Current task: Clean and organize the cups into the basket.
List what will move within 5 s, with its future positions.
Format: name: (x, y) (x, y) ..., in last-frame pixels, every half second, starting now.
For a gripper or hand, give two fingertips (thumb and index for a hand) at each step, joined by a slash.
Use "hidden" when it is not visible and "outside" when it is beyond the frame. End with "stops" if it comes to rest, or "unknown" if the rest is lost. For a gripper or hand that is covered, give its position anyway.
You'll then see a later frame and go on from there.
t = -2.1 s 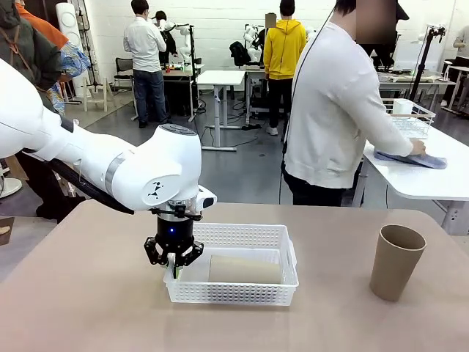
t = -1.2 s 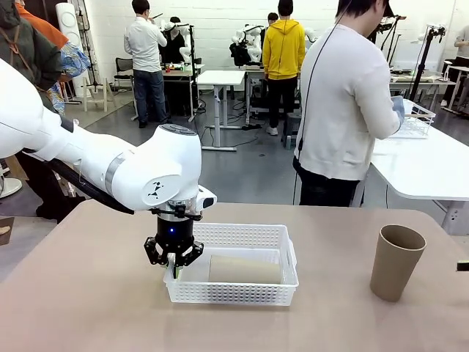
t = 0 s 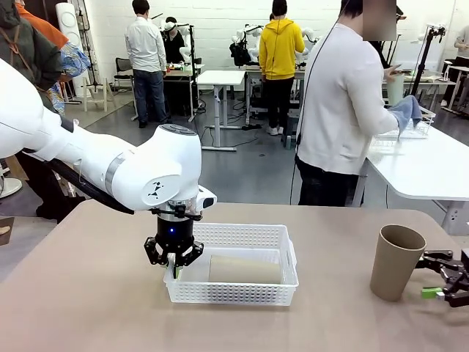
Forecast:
brown cup: (396, 263) (395, 263) (394, 263) (391, 260) (395, 248) (405, 225) (409, 211) (361, 206) (294, 212) (257, 232) (255, 234)
mint green cup: (395, 89) (406, 99) (405, 106) (393, 106) (388, 104) (388, 104) (388, 103) (391, 107) (392, 107) hidden hidden
blue cloth: (403, 114) (402, 129) (410, 130) (406, 118) (392, 115) (391, 117) (391, 115) (394, 115) (396, 116) (395, 122) (391, 127)
hand on the left: (395, 78)/(402, 72) (401, 96)/(405, 91) (398, 111)/(406, 100) outside outside outside outside (387, 103)/(392, 99) (384, 103)/(389, 99) outside outside
hand on the right: (405, 109)/(413, 104) (408, 121)/(417, 117) (414, 121)/(424, 116) (408, 106)/(417, 101) (399, 100)/(407, 97) (400, 101)/(409, 99) (397, 101)/(404, 97) (401, 107)/(407, 104) (402, 105)/(407, 102) outside outside
robot's right gripper: (406, 268)/(421, 294) (390, 269)/(405, 295) (379, 268)/(394, 293) (371, 277)/(372, 278) (373, 265)/(383, 284) (384, 230)/(396, 250) (386, 226)/(398, 246) (378, 226)/(390, 247) (282, 229)/(289, 245) (266, 246)/(272, 258) (265, 246)/(271, 258)

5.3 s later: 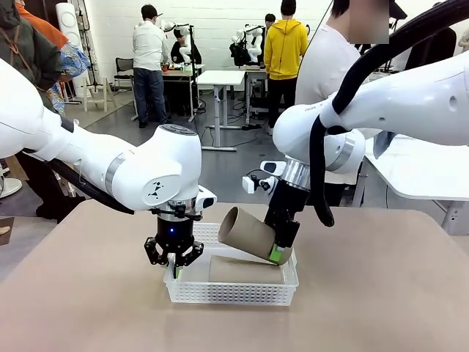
brown cup: (254, 235) (251, 242) (243, 248) stops
mint green cup: hidden hidden hidden hidden hidden (419, 108) (417, 117) (409, 141) (394, 199) (378, 264) (378, 264)
blue cloth: (388, 131) (392, 136) (394, 138) (398, 139) (407, 132) (409, 126) (405, 157) (407, 163) stops
hand on the left: outside outside outside outside outside (412, 101)/(419, 95) (411, 104)/(415, 108) (423, 122)/(425, 117) (434, 134)/(444, 130) (444, 142)/(463, 144) (414, 145)/(427, 145)
hand on the right: outside outside outside outside outside (420, 123)/(428, 127) (426, 154)/(429, 163) (409, 158)/(415, 167) (384, 203)/(388, 218) (359, 260)/(359, 283) (369, 223)/(372, 240)
robot's right gripper: (265, 249)/(272, 261) (263, 251)/(272, 265) (262, 245)/(271, 260) (265, 235)/(274, 250) (317, 198)/(334, 221) (400, 213)/(420, 241) (417, 226)/(433, 252) stops

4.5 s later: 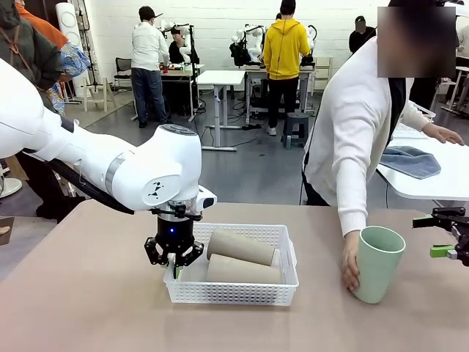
mint green cup: (378, 264) (378, 264) (378, 264) (378, 264) (378, 264) (377, 263) (374, 263) (373, 262) (379, 240) (395, 196) (380, 182)
blue cloth: (407, 161) (408, 161) (409, 161) (412, 158) (417, 159) (419, 162) (417, 162) (417, 161) (421, 162) (424, 166) (423, 166)
hand on the left: (444, 142)/(463, 144) (414, 145)/(427, 145) (385, 147)/(392, 145) (376, 134)/(381, 130) (378, 130)/(383, 127) (376, 133)/(380, 131) outside outside (383, 142)/(391, 139) outside outside
hand on the right: (359, 260)/(359, 283) (369, 223)/(372, 240) (379, 185)/(384, 196) (407, 155)/(413, 161) (414, 156)/(416, 162) (426, 165)/(428, 172) (440, 165)/(443, 171) (419, 149)/(422, 154) (432, 152)/(435, 157) (448, 165)/(454, 170) (431, 171)/(440, 176)
robot's right gripper: (415, 226)/(431, 252) (415, 226)/(431, 252) (414, 230)/(430, 256) (409, 251)/(423, 275) (386, 261)/(401, 284) (371, 262)/(388, 285) (358, 265)/(376, 288) (354, 274)/(363, 285) (355, 261)/(368, 279) (377, 197)/(386, 212) (379, 192)/(386, 206)

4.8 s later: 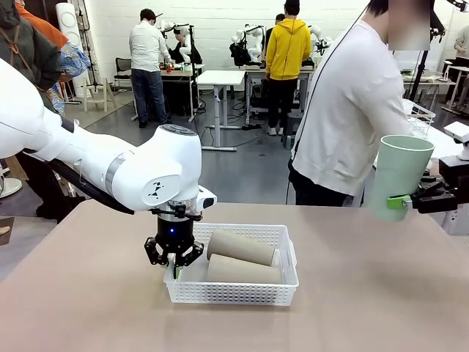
mint green cup: (399, 177) (351, 190) (302, 203) (269, 218) (260, 229) (258, 238) (256, 245) stops
hand on the right: (432, 169)/(440, 174) (429, 173)/(439, 180) (426, 178)/(438, 186) (424, 181)/(437, 190) stops
robot's right gripper: (379, 190)/(387, 203) (377, 193)/(385, 207) (304, 197)/(314, 214) (271, 236)/(279, 248) (265, 244)/(273, 255) (265, 251)/(272, 262) (263, 247)/(272, 260) (268, 232)/(277, 245) (309, 195)/(323, 214) (379, 210)/(398, 237) (388, 215)/(406, 241)

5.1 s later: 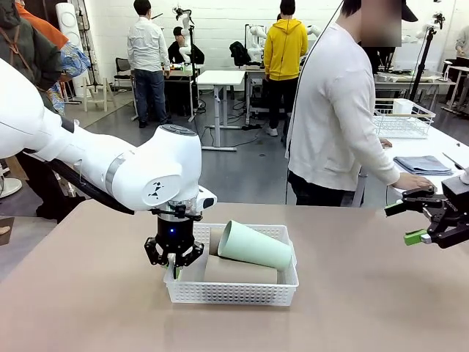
white perforated basket: (231, 265) (231, 265) (231, 265) (231, 265) (231, 265) (231, 265) (231, 265) (231, 265) (221, 261) (171, 244) (133, 240)
brown cup: (242, 247) (242, 247) (242, 247) (242, 247) (242, 247) (242, 247) (242, 247) (242, 247) (233, 244) (188, 230) (153, 225)
brown cup: (240, 274) (240, 274) (240, 274) (240, 274) (240, 274) (240, 274) (240, 274) (240, 274) (230, 270) (181, 253) (141, 247)
mint green cup: (254, 246) (254, 246) (254, 246) (254, 246) (254, 246) (254, 246) (254, 246) (254, 246) (245, 243) (197, 229) (160, 224)
robot's left gripper: (174, 276)/(172, 276) (174, 276)/(172, 276) (174, 276)/(172, 276) (174, 276)/(172, 276) (174, 276)/(172, 276) (174, 276)/(172, 276) (174, 276)/(172, 276) (174, 276)/(172, 276) (174, 275)/(171, 275) (124, 248)/(122, 247) (74, 243)/(72, 243)
robot's right gripper: (387, 214)/(405, 240) (387, 214)/(405, 240) (387, 214)/(405, 240) (464, 236)/outside outside outside outside outside stops

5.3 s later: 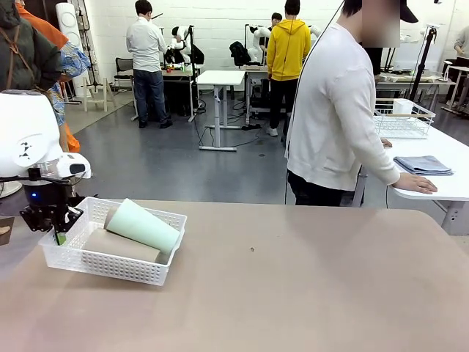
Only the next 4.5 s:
white perforated basket: (114, 242) (103, 243) (102, 244) stops
brown cup: (136, 227) (125, 229) (124, 230) stops
brown cup: (120, 249) (111, 249) (109, 251) (107, 253) stops
mint green cup: (143, 227) (130, 226) (128, 227) stops
robot's left gripper: (59, 243)/(56, 242) (49, 247)/(47, 247) (52, 243)/(35, 241) (59, 241)/(28, 237) (61, 241)/(25, 236) (76, 228)/(38, 226) (78, 212)/(34, 213) (77, 214)/(32, 214) (71, 204)/(30, 209) (5, 155)/outside

